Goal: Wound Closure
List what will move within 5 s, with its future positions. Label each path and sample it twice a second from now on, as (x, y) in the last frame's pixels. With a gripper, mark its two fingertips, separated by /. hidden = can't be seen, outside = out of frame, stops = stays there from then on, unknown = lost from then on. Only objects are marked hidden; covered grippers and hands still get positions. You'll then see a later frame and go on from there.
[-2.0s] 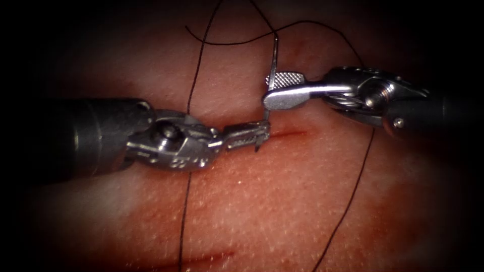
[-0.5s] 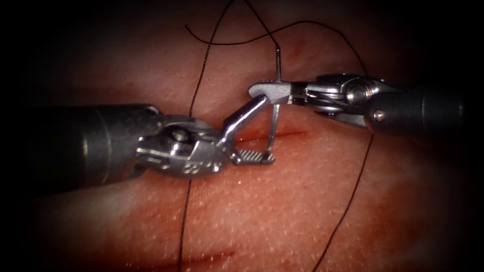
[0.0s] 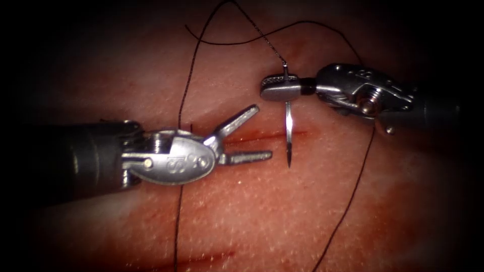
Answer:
curved suture needle: (288, 115) (277, 109) (260, 100) (244, 95) (235, 97) (232, 98) (230, 100) (225, 133) (225, 160) (228, 164) (231, 162)
black suture thread: (188, 83) (174, 83) (158, 83) (142, 88) (132, 99) (128, 109) (123, 122) (115, 146) (110, 163) stops
left gripper: (257, 107)/(271, 155) (267, 141)/(280, 187) (257, 149)/(266, 179) (252, 157)/(257, 177) (252, 162)/(257, 182) (250, 164)/(255, 183) (248, 166)/(253, 185) (233, 172)/(239, 192) (222, 175)/(227, 195) (219, 176)/(224, 195) (219, 175)/(224, 193)
right gripper: (261, 94)/(262, 82) (251, 80)/(251, 69) (235, 75)/(235, 61) (219, 75)/(219, 60) (209, 82)/(209, 66) (207, 85)/(207, 70) (205, 90)/(205, 75) (201, 116)/(202, 103) (202, 142)/(203, 131) (206, 150)/(207, 137) (207, 150)/(210, 134)

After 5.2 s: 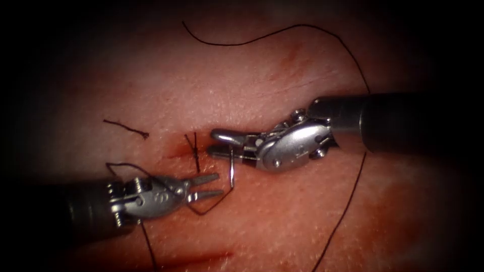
curved suture needle: (232, 161) (236, 147) (232, 146) (234, 159) (235, 168) (219, 157) (228, 151) (229, 137) (228, 137) (230, 136) (233, 136)
black suture thread: (112, 164) (113, 157) (112, 157) (114, 163) (114, 169) (106, 172) (108, 165) (110, 148) (112, 145) (114, 142) (117, 139)
right gripper: (207, 150)/(211, 133) (213, 138)/(217, 119) (208, 136)/(213, 116) (209, 148)/(214, 128) (214, 155)/(217, 137) (203, 143)/(203, 125) (211, 133)/(213, 119) (211, 121)/(214, 109) (215, 124)/(219, 107) (224, 129)/(230, 103) (233, 133)/(241, 99)

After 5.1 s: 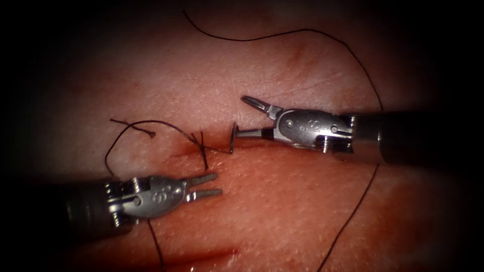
curved suture needle: (233, 136) (231, 135) (230, 134) (228, 133) (228, 134) (228, 134) (236, 122) (245, 110) (239, 98) (235, 94) (236, 95)
black suture thread: (117, 138) (116, 138) (114, 138) (113, 138) (113, 138) (113, 138) (131, 125) (149, 112) (150, 103) (151, 100) (160, 104)
left gripper: (218, 175)/(222, 192) (225, 175)/(229, 190) (232, 174)/(236, 189) (238, 173)/(242, 187) (237, 175)/(240, 189) (236, 175)/(240, 190) (238, 175)/(242, 189) stops
right gripper: (234, 134)/(243, 98) (231, 138)/(236, 101) (228, 142)/(228, 103) (225, 147)/(221, 105) (216, 150)/(212, 110) (209, 147)/(206, 108) (217, 129)/(216, 102) (226, 112)/(227, 97) (219, 98)/(221, 85) (212, 96)/(216, 85) (211, 103)/(216, 96)

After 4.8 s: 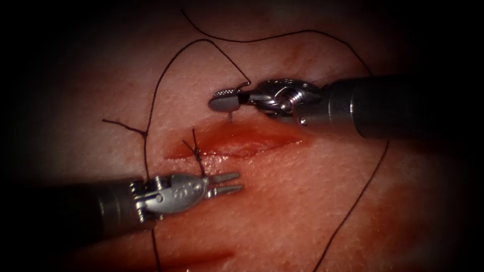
curved suture needle: (234, 98) (239, 91) (234, 114) (229, 124) (228, 120) (229, 119) (230, 118) (229, 123) (231, 126) (235, 126) (231, 125)
black suture thread: (153, 102) (171, 106) (150, 118) (134, 120) (128, 111) (130, 110) (132, 109) (131, 108) (136, 109) (143, 109) (138, 107)
right gripper: (209, 104)/(214, 95) (214, 100)/(218, 97) (211, 116)/(219, 107) (214, 128)/(224, 114) (215, 136)/(226, 114) (213, 126)/(219, 107) (210, 116)/(213, 100) (208, 117)/(209, 103) (211, 120)/(213, 107) (216, 119)/(219, 107) (211, 117)/(214, 106)

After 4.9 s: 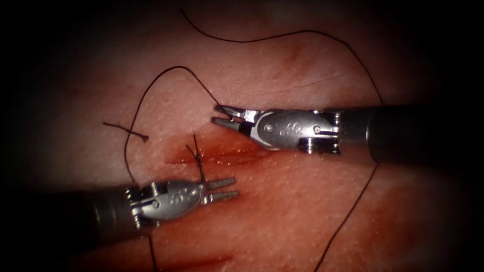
curved suture needle: (231, 126) (231, 119) (235, 121) (238, 127) (243, 122) (239, 111) (236, 105) (239, 130) (239, 145) (236, 145) (234, 141)
black suture thread: (138, 108) (136, 102) (145, 100) (149, 107) (158, 108) (154, 100) (154, 94) (157, 100) (153, 105) (149, 106) (147, 105)
left gripper: (235, 181)/(237, 194) (240, 178)/(243, 190) (241, 179)/(246, 192) (241, 181)/(246, 194) (242, 181)/(247, 194) (242, 181)/(247, 194) (241, 181)/(247, 194) (241, 181)/(247, 195) (241, 182)/(246, 196) (234, 176)/(241, 197) (230, 169)/(239, 196)
right gripper: (212, 119)/(215, 108) (209, 107)/(213, 97) (215, 103)/(220, 92) (223, 107)/(228, 94) (234, 100)/(240, 87) (227, 87)/(233, 76) (222, 79)/(228, 70) (225, 107)/(229, 101) (224, 123)/(226, 117) (237, 128)/(236, 107) (253, 133)/(249, 101)

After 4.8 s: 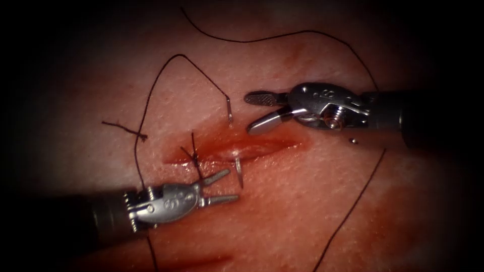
curved suture needle: (234, 144) (235, 138) (238, 136) (238, 134) (236, 138) (240, 158) (239, 160) (214, 72) (220, 68) (232, 98) (245, 128)
black suture thread: (147, 107) (148, 103) (150, 101) (149, 100) (146, 105) (147, 115) (168, 138) (219, 147) (226, 147) stops
left gripper: (228, 172)/(237, 198) (232, 166)/(241, 193) (242, 155)/(251, 185) (246, 151)/(254, 179) (251, 159)/(254, 172) (240, 168)/(243, 179) (236, 163)/(236, 174) (223, 98)/(228, 114) (232, 100)/(237, 115) (246, 131)/(250, 145) (259, 162)/(263, 175)
right gripper: (248, 131)/(244, 98) (259, 138)/(256, 104) (272, 140)/(269, 107) (270, 141)/(267, 108) (268, 144)/(266, 111) (268, 149)/(267, 117) (265, 153)/(266, 123) (266, 160)/(267, 131) (267, 162)/(269, 135) (256, 147)/(259, 126) (246, 133)/(250, 116)

